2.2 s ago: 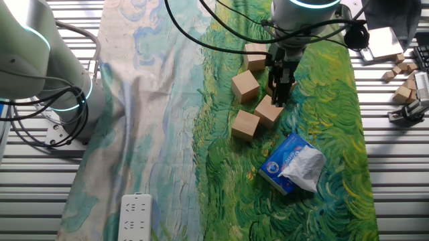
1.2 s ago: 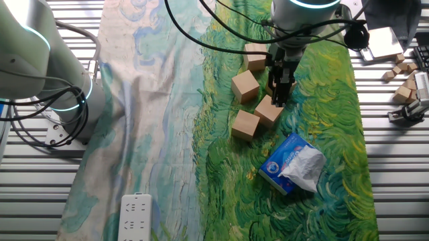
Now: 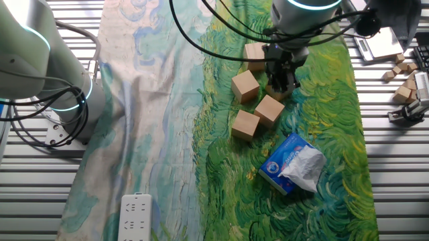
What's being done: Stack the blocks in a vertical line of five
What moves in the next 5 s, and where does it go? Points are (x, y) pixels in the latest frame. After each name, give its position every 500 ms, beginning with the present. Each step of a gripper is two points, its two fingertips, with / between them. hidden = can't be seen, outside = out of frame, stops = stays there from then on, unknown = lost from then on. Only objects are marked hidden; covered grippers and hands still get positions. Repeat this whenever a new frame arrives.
gripper: (271, 84)/(274, 91) (274, 86)/(274, 86) (280, 80)/(280, 80) (278, 80)/(279, 82) (276, 78)/(280, 85) (280, 80)/(283, 86) (285, 79)/(288, 85) (284, 75)/(288, 82) (279, 71)/(288, 88) (276, 73)/(286, 90) (275, 72)/(286, 92)

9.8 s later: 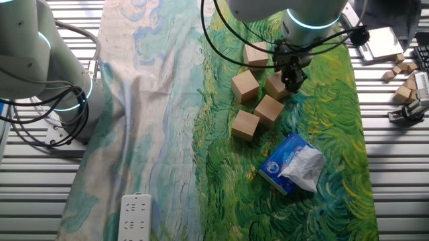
wooden cube block: (278, 86) (278, 86) (278, 86) (278, 86) (279, 86) (279, 86) (280, 83) (279, 80) (278, 76) (276, 72) (276, 72)
gripper: (278, 72)/(286, 90) (278, 73)/(287, 90) (277, 71)/(287, 90) (276, 72)/(287, 94) (276, 74)/(286, 95) (277, 77)/(285, 93) (278, 71)/(286, 88) (279, 67)/(286, 85) (278, 63)/(284, 81) stops

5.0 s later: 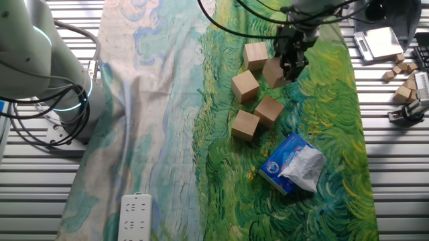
wooden cube block: (276, 72) (276, 72) (274, 68) (268, 58) (264, 50) (263, 43) (259, 44) stops
gripper: (277, 60)/(284, 79) (276, 60)/(284, 79) (276, 59)/(283, 78) (268, 44)/(273, 63) (265, 36)/(268, 54) (261, 32)/(263, 50) (260, 32)/(262, 50) stops

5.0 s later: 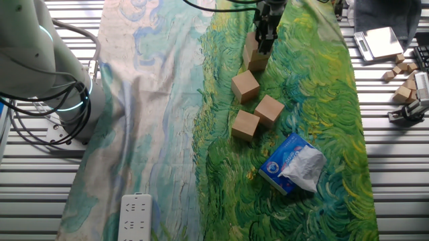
gripper: (258, 35)/(260, 52) (258, 32)/(261, 54) (257, 28)/(260, 52) (256, 25)/(260, 49) (261, 30)/(267, 55) (272, 49)/(280, 74) (272, 74)/(282, 100) (268, 88)/(281, 112) (264, 92)/(281, 114) (259, 94)/(278, 113) (256, 93)/(275, 112)

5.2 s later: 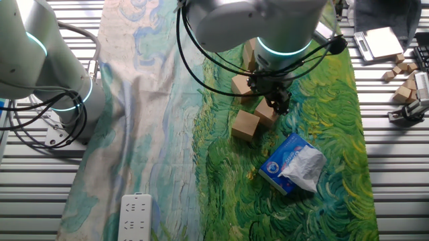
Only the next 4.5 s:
wooden cube block: (269, 111) (269, 111) (269, 111) (269, 111) (269, 111) (269, 111) (269, 112) (269, 112) (269, 102) (271, 76)
gripper: (256, 94)/(275, 112) (260, 97)/(275, 111) (260, 97)/(274, 112) (260, 97)/(275, 111) (259, 97)/(275, 112) (260, 99)/(281, 116) (262, 103)/(281, 119) (264, 104)/(279, 117) (266, 89)/(280, 105) (270, 63)/(283, 81)

